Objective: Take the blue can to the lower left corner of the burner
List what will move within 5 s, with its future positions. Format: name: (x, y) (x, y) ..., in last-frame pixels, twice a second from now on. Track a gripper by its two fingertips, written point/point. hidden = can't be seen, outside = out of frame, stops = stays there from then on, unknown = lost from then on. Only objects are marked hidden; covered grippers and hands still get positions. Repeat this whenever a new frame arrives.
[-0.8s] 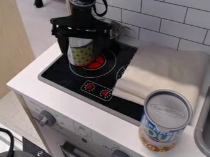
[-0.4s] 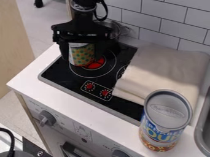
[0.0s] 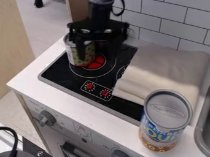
blue alphabet soup can: (164, 120) (164, 120) (164, 120) (164, 120) (164, 120) (164, 120) (159, 120) (151, 119) (139, 112) (127, 108) (115, 102)
black robot gripper: (82, 60)/(113, 59) (114, 68)/(143, 57) (153, 88)/(177, 70) (183, 110)/(200, 86) (202, 132)/(209, 105) (207, 148)/(209, 119) (192, 152)/(201, 122) (174, 152)/(189, 121) (158, 139)/(172, 111) (143, 133)/(160, 106) (129, 127)/(147, 102)

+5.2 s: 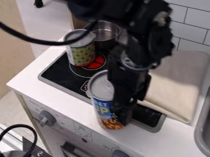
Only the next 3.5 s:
blue alphabet soup can: (110, 99) (97, 93) (84, 88) (69, 83) (58, 81) (51, 77) (49, 76) (49, 75)
black robot gripper: (123, 125)/(141, 100) (108, 117)/(127, 93) (92, 109)/(114, 87) (77, 104)/(98, 81) (65, 101)/(86, 79) (60, 96)/(80, 74) (65, 94)/(86, 73) (80, 91)/(101, 70)

